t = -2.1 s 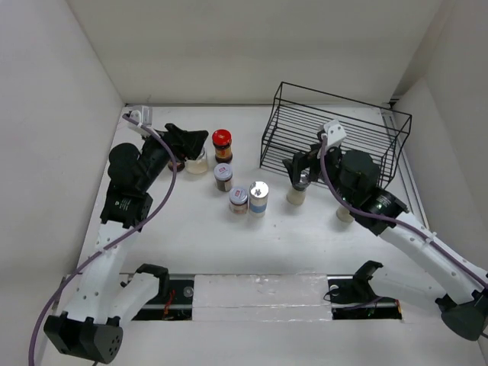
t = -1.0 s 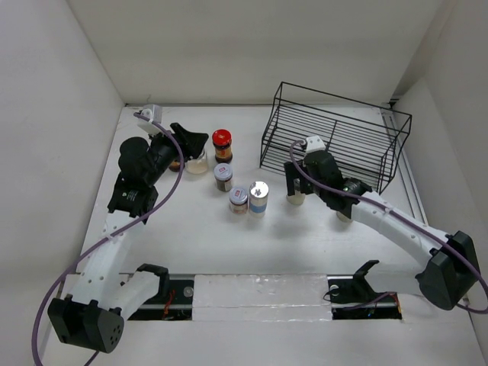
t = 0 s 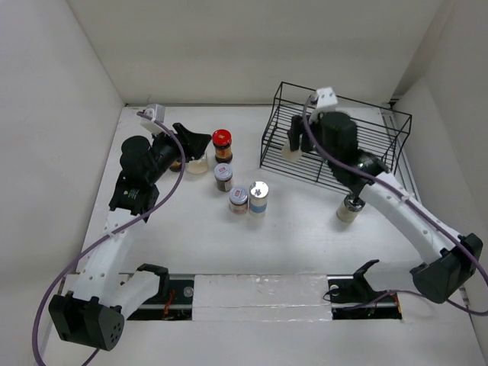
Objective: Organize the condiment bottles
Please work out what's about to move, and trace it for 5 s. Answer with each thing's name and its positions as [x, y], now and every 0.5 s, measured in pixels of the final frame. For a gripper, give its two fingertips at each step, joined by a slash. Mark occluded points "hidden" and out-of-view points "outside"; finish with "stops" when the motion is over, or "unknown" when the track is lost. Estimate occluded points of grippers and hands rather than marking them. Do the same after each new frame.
shaker with flat dark cap: [294, 146] [302, 75] [292, 90] [289, 103] stops
bottle with black knob cap: [350, 207] [350, 207] [350, 207] [350, 207] [350, 207] [350, 207] [343, 203] [324, 169] [313, 88] [316, 95] [311, 107]
robot's right gripper: [290, 132]/[310, 127] [294, 49]/[315, 45] [287, 74]/[305, 69] [280, 88]/[301, 82] [324, 111]/[354, 113] [354, 182]/[380, 194] [347, 192]/[364, 199] [314, 154]/[332, 155] [313, 61]/[333, 60] [310, 77]/[328, 76] [301, 94]/[319, 92]

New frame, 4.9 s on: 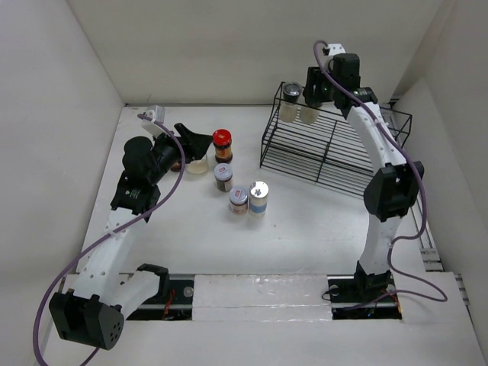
blue-label shaker with silver cap: [258, 199] [258, 199] [258, 199] [258, 198] [279, 153] [350, 69] [348, 89] [338, 101] [335, 107] hidden [337, 107]
robot's left gripper: [196, 137]/[211, 136] [195, 137]/[211, 136] [194, 139]/[211, 136] [194, 139]/[212, 137] [195, 140]/[213, 137] [195, 140]/[213, 137] [195, 140]/[213, 137] [195, 140]/[213, 137] [195, 140]/[213, 137] [187, 142]/[205, 137] [180, 144]/[198, 136]
robot's right gripper: [304, 92]/[321, 91] [303, 93]/[328, 91] [259, 185]/[280, 170] [251, 198]/[266, 185] [264, 150]/[280, 139] [350, 56]/[373, 54] [341, 78]/[360, 76] [333, 90]/[350, 88] [328, 95]/[350, 93] [288, 82]/[293, 79] [223, 154]/[239, 140]

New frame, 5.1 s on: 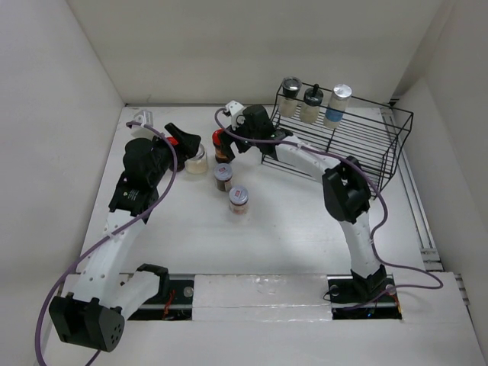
red-lidded sauce jar: [223, 146] [222, 146] [234, 124] [309, 91] [376, 82] [368, 105] [362, 113] [358, 115] stops
robot's left gripper: [180, 144]/[198, 136] [182, 144]/[200, 137] [182, 144]/[200, 137] [182, 142]/[199, 135] [182, 142]/[200, 135] [184, 143]/[201, 136] [184, 143]/[202, 136] [184, 143]/[202, 136] [174, 144]/[187, 136] [160, 142]/[175, 133] [163, 142]/[178, 133]
robot's right gripper: [221, 152]/[238, 138] [213, 144]/[226, 132] [215, 143]/[228, 131] [366, 33]/[397, 28] [372, 77]/[395, 77] [364, 93]/[385, 94] [354, 101]/[374, 102] [344, 82]/[370, 80] [225, 144]/[239, 130] [185, 159]/[199, 140] [188, 160]/[203, 144]

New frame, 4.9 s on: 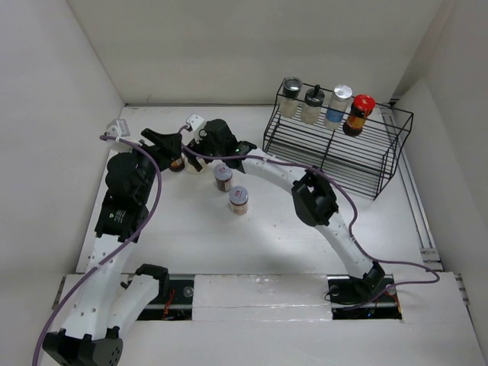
wide glass jar of pale powder: [197, 159] [196, 158] [232, 132] [273, 103] [287, 120] stops
red-lidded sauce jar: [174, 154] [174, 154] [174, 154] [174, 154] [174, 154] [174, 154] [174, 154] [174, 154] [174, 154] [182, 147] [206, 127]
robot's left gripper: [163, 142]/[178, 133] [157, 143]/[172, 133] [148, 145]/[164, 132] [155, 144]/[170, 133] [155, 144]/[171, 133] [156, 144]/[172, 132] [145, 148]/[165, 131] [143, 146]/[163, 129] [146, 145]/[166, 129] [150, 143]/[170, 128] [145, 143]/[165, 128]
robot's right gripper: [189, 162]/[204, 145] [187, 157]/[199, 144] [216, 127]/[230, 114] [280, 102]/[299, 95] [283, 112]/[301, 106] [279, 110]/[303, 103] [201, 131]/[217, 114] [171, 168]/[183, 152] [162, 157]/[177, 144] [163, 153]/[176, 143] [182, 135]/[193, 123]

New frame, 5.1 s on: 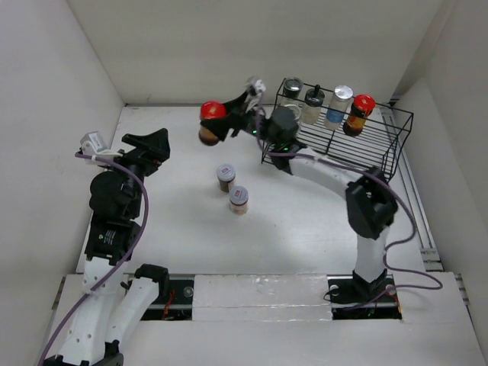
red-lidded sauce jar: [211, 123] [297, 106] [319, 123] stops
dark spice jar with white lid: [226, 178] [226, 178] [226, 178] [226, 178] [226, 178] [226, 178] [228, 175] [250, 158] [341, 133] [354, 147] [350, 142]
robot's left gripper: [145, 143]/[165, 128] [148, 143]/[169, 128] [153, 143]/[173, 129] [155, 143]/[176, 129] [159, 141]/[175, 130] [159, 141]/[179, 129] [160, 141]/[180, 130] [161, 142]/[180, 131] [159, 142]/[177, 131] [161, 142]/[180, 131] [163, 142]/[181, 131]
robot's right gripper: [201, 120]/[211, 107] [299, 88]/[319, 77] [310, 114]/[327, 111] [310, 110]/[330, 106] [273, 119]/[282, 115] [224, 178]/[242, 163] [218, 178]/[230, 168] [237, 141]/[254, 131] [337, 118]/[359, 119] [347, 134]/[368, 136] [336, 128]/[359, 131]

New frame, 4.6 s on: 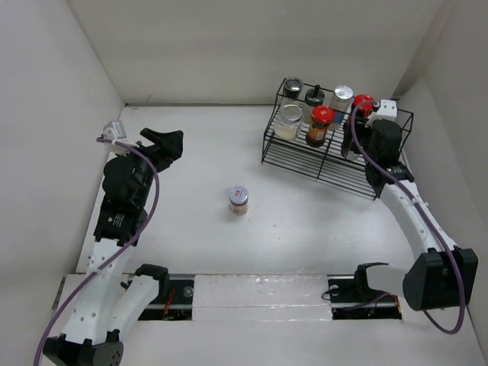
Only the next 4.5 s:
pinkish spice jar with white lid: [239, 200] [239, 200] [239, 200] [239, 200] [278, 179] [344, 143] [378, 133] [372, 142] stops
robot's left gripper: [161, 142]/[180, 131] [163, 142]/[181, 131] [165, 141]/[184, 130] [166, 141]/[185, 130] [167, 142]/[186, 131] [174, 142]/[194, 133] [180, 143]/[200, 134] [182, 144]/[202, 135] stops
robot's right gripper: [346, 132]/[366, 135] [334, 126]/[360, 129] [265, 156]/[277, 150] [235, 217]/[252, 199] [229, 204]/[241, 192] [303, 126]/[326, 123] [377, 131]/[398, 138] [362, 140]/[384, 147] [360, 121]/[389, 128] [263, 187]/[282, 171]

